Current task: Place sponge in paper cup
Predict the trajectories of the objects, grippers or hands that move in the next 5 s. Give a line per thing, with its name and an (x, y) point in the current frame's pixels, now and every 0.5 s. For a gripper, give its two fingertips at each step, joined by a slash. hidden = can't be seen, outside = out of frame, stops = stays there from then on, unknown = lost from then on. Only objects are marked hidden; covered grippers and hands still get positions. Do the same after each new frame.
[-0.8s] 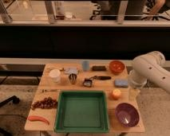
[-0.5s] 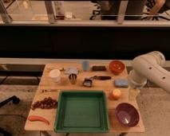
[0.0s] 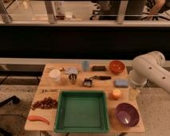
robot's right gripper: (131, 98)/(126, 78) (131, 98)/(126, 79) (131, 98)/(126, 79) (131, 98)/(126, 79) (121, 97)/(117, 78) (119, 97)/(114, 78) (108, 95)/(104, 76) (115, 90)/(111, 73) (131, 85)/(127, 69) (133, 84)/(127, 69) (129, 85)/(123, 70)

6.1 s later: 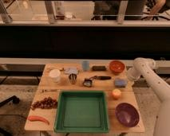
blue sponge: (121, 83) (119, 82) (119, 81) (119, 80) (118, 76) (117, 73) (116, 69) (111, 68) (105, 67) (99, 66) (94, 65)
robot's right gripper: (127, 87)/(123, 73) (123, 85)/(121, 76) (123, 84)/(122, 79) (123, 82)/(123, 80) (123, 82)/(123, 81) (123, 76)/(123, 75) (121, 70)/(120, 69) (112, 68)/(112, 67) (107, 65)/(106, 64) (98, 64)/(97, 63) (90, 63)/(89, 62)

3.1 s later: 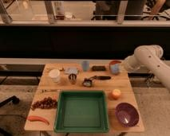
blue sponge: (116, 69) (110, 68) (104, 67) (98, 66) (92, 65) (87, 64) (81, 63) (75, 62) (69, 61) (63, 60) (57, 58)
robot's right gripper: (120, 69)/(120, 68) (112, 68)/(111, 67) (104, 65)/(103, 64) (97, 63)/(97, 62) (88, 62)/(87, 61) (81, 62)/(80, 61) (78, 61)/(77, 60) (72, 60)/(71, 59) (67, 59)/(66, 58) (65, 58)/(64, 57) (62, 57)/(61, 56)

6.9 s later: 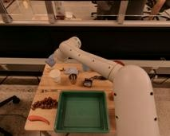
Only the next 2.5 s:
blue sponge: (51, 61) (52, 61) (50, 63) (48, 65) (47, 67) (48, 69)
robot's right gripper: (55, 60)/(54, 59) (56, 60)/(55, 60) (55, 60)/(54, 59) (51, 62)/(50, 61) (52, 65)/(51, 64) (53, 68)/(52, 67)

